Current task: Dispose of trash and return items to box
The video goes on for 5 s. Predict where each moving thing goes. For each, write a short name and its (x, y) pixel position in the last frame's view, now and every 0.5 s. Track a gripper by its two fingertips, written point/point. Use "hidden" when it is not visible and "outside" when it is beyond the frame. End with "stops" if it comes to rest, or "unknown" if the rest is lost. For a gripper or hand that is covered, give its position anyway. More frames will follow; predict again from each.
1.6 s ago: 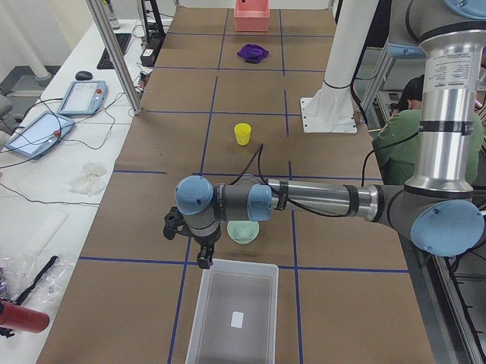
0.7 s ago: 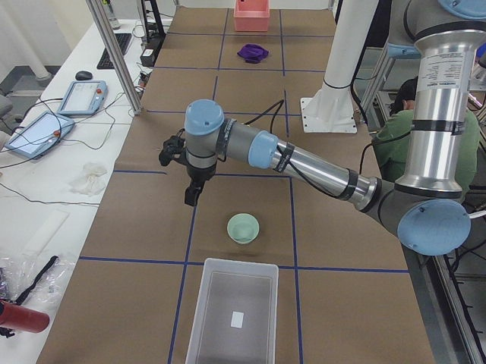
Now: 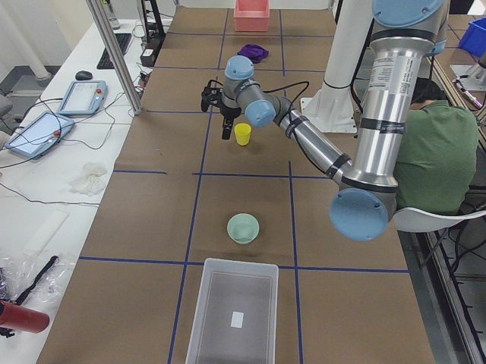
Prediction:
yellow cup: (242, 133) (242, 133) (242, 133) (241, 132) (238, 127) (235, 122) (227, 118) (217, 119) (211, 121) (205, 124) (203, 145)
robot's left gripper: (224, 140)/(228, 121) (239, 136)/(239, 120) (243, 142)/(242, 127) (246, 146)/(245, 132) (247, 144)/(247, 141) (240, 133)/(240, 132) (229, 124)/(229, 124) (212, 127)/(212, 126) (202, 131)/(202, 130) (201, 132)/(201, 131) (198, 137)/(198, 136)
robot's right gripper: (241, 1)/outside (241, 1)/outside (241, 1)/outside (241, 1)/outside (240, 2)/outside (239, 4)/(240, 0) (241, 19)/(242, 13) (247, 42)/(249, 35) (251, 52)/(253, 45) (251, 54)/(252, 51) (250, 50)/(250, 50)

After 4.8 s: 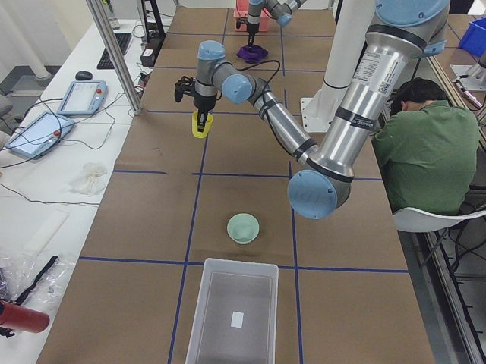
yellow cup: (202, 125) (205, 174) (208, 222) (211, 271) (223, 276) (235, 281) hidden hidden hidden hidden (242, 285)
purple cloth: (253, 52) (247, 43) (242, 35) (236, 26) (239, 18) (241, 11) (241, 7) (242, 4) stops
robot's left gripper: (201, 132)/(201, 132) (190, 154)/(191, 153) (186, 213)/(187, 212) (206, 280)/(207, 278) (224, 303)/(224, 302) (234, 295)/(234, 293) (241, 289)/(240, 288) (244, 295)/(244, 293) (240, 300)/(241, 281) (232, 286)/(236, 258) (219, 286)/(222, 255)
robot's right gripper: (251, 52)/(251, 52) (248, 46)/(248, 46) (242, 33)/(242, 33) (237, 13)/(237, 13) (239, 3)/(240, 3) outside outside outside stops

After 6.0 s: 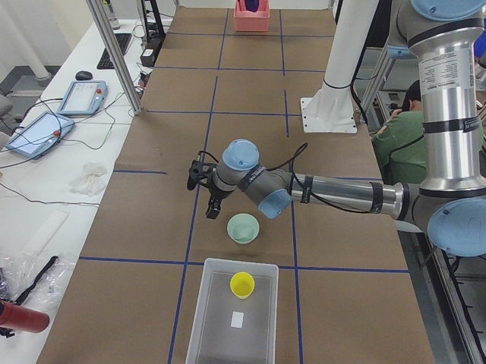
pale green bowl: (243, 228) (243, 228) (243, 228) (243, 228) (244, 227) (249, 220) (245, 218) (233, 222) (221, 225) hidden hidden
purple cloth: (251, 2) (251, 13) stops
robot's left gripper: (208, 215)/(213, 191) (224, 221)/(227, 199) (237, 245)/(239, 222) (240, 251)/(243, 229) (243, 250)/(246, 231) (247, 237)/(247, 234) (252, 218)/(252, 218) (246, 221)/(247, 220) (227, 235)/(227, 234) (200, 244)/(200, 243) (199, 286)/(199, 285)
robot's right gripper: outside outside outside outside outside outside outside (243, 6)/outside stops

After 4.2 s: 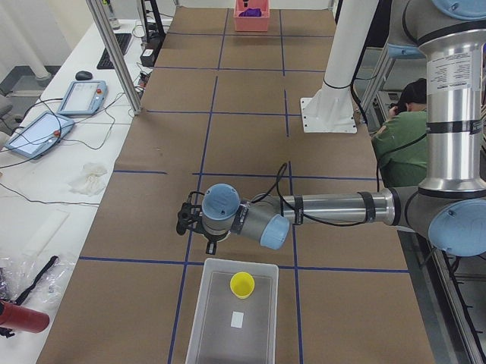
pale green bowl: (215, 227) hidden hidden hidden hidden hidden (238, 345) stops
robot's left gripper: (212, 242)/(213, 241) (196, 259)/(196, 258) (206, 307)/(206, 306) (223, 336)/(223, 335) (238, 357)/(238, 356) outside/(236, 353) (204, 345)/(207, 308) (178, 285)/(181, 251) (179, 256)/(184, 226) (189, 239)/(194, 212) (205, 254)/(213, 227)

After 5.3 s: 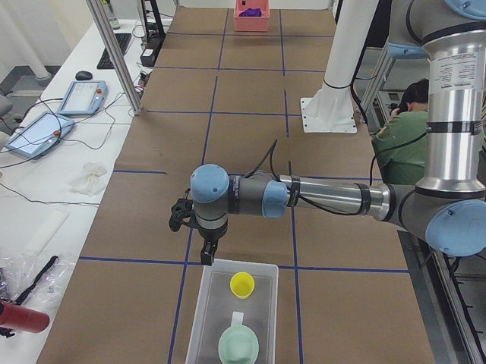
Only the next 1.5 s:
robot's left gripper: (210, 261)/(219, 234) (212, 267)/(220, 240) (212, 270)/(219, 243) (212, 272)/(220, 244)

